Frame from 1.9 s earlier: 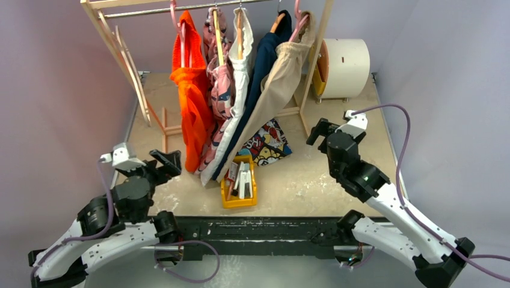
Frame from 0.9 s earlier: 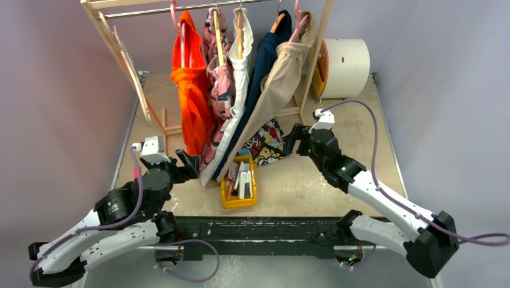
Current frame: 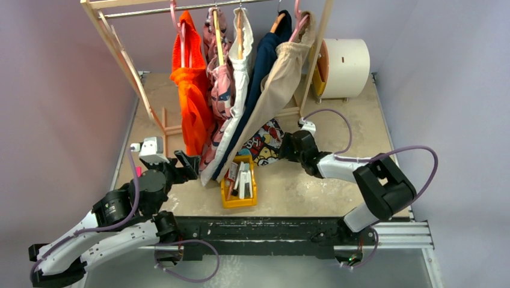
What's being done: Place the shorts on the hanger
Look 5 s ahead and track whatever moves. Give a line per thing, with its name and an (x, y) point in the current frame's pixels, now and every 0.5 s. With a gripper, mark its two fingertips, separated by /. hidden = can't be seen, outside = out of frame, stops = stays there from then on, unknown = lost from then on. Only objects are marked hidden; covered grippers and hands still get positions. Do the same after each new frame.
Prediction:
comic-print shorts: (260, 143) (268, 139) (276, 134) (284, 129) (292, 124) (298, 132) (302, 146) (305, 160) (309, 174) (325, 193) (364, 217)
yellow bin with small items: (239, 181) (246, 183) (254, 185) (257, 185) (258, 185) (261, 187) (266, 189) (270, 192) (274, 195) stops
robot's left gripper: (177, 158)/(198, 156) (177, 158)/(198, 156) (177, 158)/(198, 156) (177, 158)/(198, 156) (177, 158)/(198, 156) (175, 158)/(197, 156) (160, 155)/(182, 150) (158, 155)/(177, 149) (171, 141)/(188, 145) (215, 146)/(230, 160) (213, 146)/(225, 161)
robot's right gripper: (280, 150)/(294, 152) (286, 147)/(286, 147) (297, 107)/(297, 107) (305, 95)/(305, 95) (323, 88)/(323, 88) (341, 83)/(341, 83) (348, 83)/(348, 83) (353, 70)/(353, 70) (344, 114)/(344, 114) (333, 121)/(333, 121) (457, 158)/(457, 158)

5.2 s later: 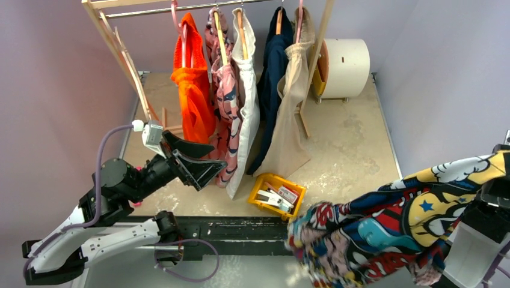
comic-print shorts: (382, 228) (294, 215) (266, 212) (260, 213) (259, 218) (261, 224) stops
robot's left gripper: (215, 146)/(227, 161) (212, 152)/(225, 167) (199, 155)/(213, 166) (194, 156)/(208, 166) (189, 158)/(203, 167) (225, 166)/(243, 175) (232, 171)/(250, 181) (230, 171)/(247, 181) stops
robot's right gripper: (494, 151)/(494, 151) (273, 94)/(273, 94) (234, 108)/(234, 108) (199, 116)/(199, 116) (215, 139)/(224, 123) (267, 163)/(281, 158) (281, 176)/(301, 182) (296, 189)/(316, 202) (295, 195)/(314, 207) (296, 191)/(305, 197) (292, 188)/(300, 194)

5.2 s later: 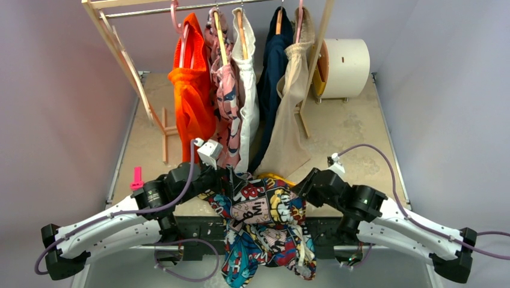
comic-print shorts: (261, 224) (264, 210) (265, 207) (264, 213) (263, 218) (261, 218) (259, 218) stops
robot's left gripper: (228, 171)/(246, 180) (224, 153)/(243, 165) (223, 145)/(238, 162) (241, 160)/(255, 178) (246, 161)/(258, 178) (254, 171)/(254, 172) (218, 169)/(218, 170) (222, 172)/(222, 173) (221, 172)/(221, 173) (219, 172)/(220, 173) (216, 171)/(217, 171)
robot's right gripper: (292, 189)/(299, 194) (289, 157)/(289, 157) (261, 160)/(261, 160) (258, 169)/(258, 169) (257, 171)/(257, 171) (253, 169)/(253, 169) (268, 159)/(281, 149) (268, 173)/(284, 171) (263, 182)/(274, 179) (267, 183)/(268, 183) (264, 178)/(271, 175)

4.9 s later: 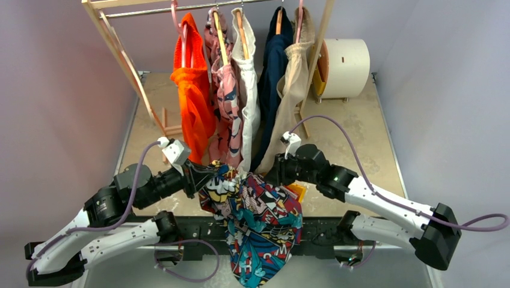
comic-print shorts: (255, 219) (255, 219) (254, 218) (252, 216) (247, 213) (248, 217) (248, 220) (248, 220) (248, 220) (239, 188) (236, 156)
robot's left gripper: (217, 171)/(217, 171) (216, 171)/(217, 171) (216, 171)/(217, 171) (211, 167)/(212, 168) (201, 156)/(202, 157) (208, 161)/(209, 162) (217, 163)/(218, 163) (217, 163)/(218, 164) (217, 164)/(218, 164) (211, 157)/(212, 158) (159, 120)/(160, 121)
robot's right gripper: (265, 177)/(270, 175) (263, 182)/(272, 178) (266, 182)/(267, 182) (267, 172)/(267, 172) (265, 182)/(265, 182) (264, 201)/(264, 201) (266, 199)/(271, 194) (267, 189)/(279, 185) (266, 186)/(276, 184) (275, 158)/(275, 158) (324, 103)/(324, 103)

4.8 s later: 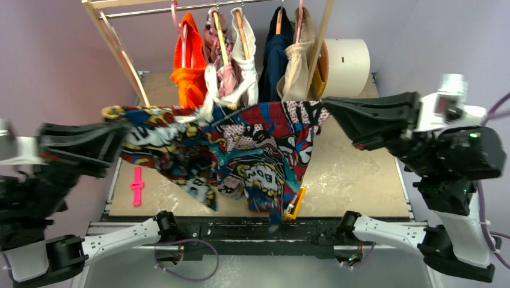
comic-print shorts: (229, 151) (245, 161) (250, 142) (248, 150) (243, 135) (243, 162) (245, 178) (247, 195) (244, 187) (245, 175) (248, 185)
robot's left gripper: (133, 117)/(133, 118) (186, 130)/(187, 131) (176, 110)/(177, 111) (183, 110)/(184, 111) (180, 74)/(182, 75) (207, 150)/(207, 150) (218, 170)/(218, 170) (230, 179)/(232, 180) (211, 146)/(212, 147) (229, 167)/(230, 168) (225, 172)/(231, 174)
robot's right gripper: (324, 97)/(324, 96) (309, 93)/(309, 92) (363, 67)/(363, 67) (304, 82)/(304, 82) (336, 38)/(336, 38) (295, 126)/(295, 126) (292, 157)/(292, 157) (283, 179)/(283, 179) (291, 153)/(291, 153) (289, 163)/(289, 163) (289, 168)/(291, 167)

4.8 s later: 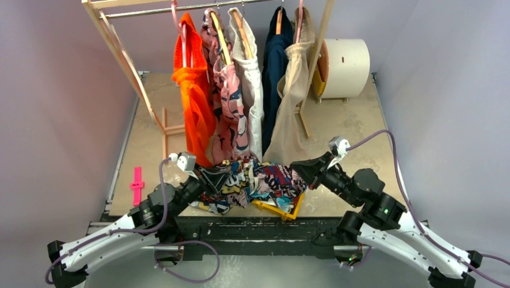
comic-print shorts: (249, 185) (248, 186) (247, 187) (246, 188) (246, 188) (246, 189) (245, 190) (245, 194) stops
robot's left gripper: (229, 169)/(232, 170) (214, 173)/(226, 173) (202, 168)/(215, 165) (201, 170)/(213, 167) (199, 175)/(212, 170) (201, 177)/(213, 173) (203, 179)/(215, 174) (207, 181)/(219, 177) (216, 182)/(228, 178) (219, 185)/(233, 181) (226, 183)/(227, 183)
robot's right gripper: (290, 163)/(290, 163) (286, 175)/(292, 171) (281, 165)/(291, 160) (277, 161)/(290, 156) (268, 164)/(280, 158) (262, 166)/(275, 160) (265, 168)/(266, 167) (267, 180)/(267, 179) (263, 191)/(263, 191) stops

